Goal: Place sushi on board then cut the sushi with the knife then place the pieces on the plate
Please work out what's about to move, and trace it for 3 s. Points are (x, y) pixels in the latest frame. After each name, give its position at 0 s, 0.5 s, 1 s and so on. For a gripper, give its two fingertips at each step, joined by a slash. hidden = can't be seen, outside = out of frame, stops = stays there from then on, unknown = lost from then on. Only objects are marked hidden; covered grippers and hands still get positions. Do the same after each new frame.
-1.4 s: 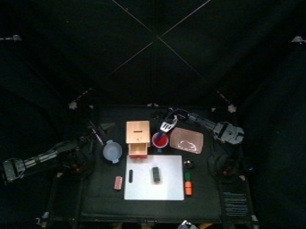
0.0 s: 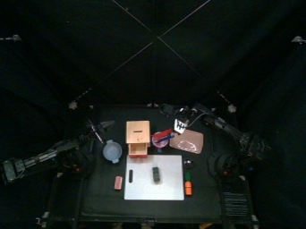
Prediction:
red plastic knife: (164, 133) (162, 148) (161, 159) (161, 163) stops
left gripper: (115, 121)/(115, 123) (119, 129)/(119, 131) (126, 143)/(125, 145) (136, 157)/(135, 163) (144, 161)/(143, 171) (146, 160)/(146, 169) (148, 159)/(148, 168)
right gripper: (170, 129)/(171, 131) (171, 145)/(171, 147) (170, 158)/(170, 160) (170, 162)/(170, 163) stops

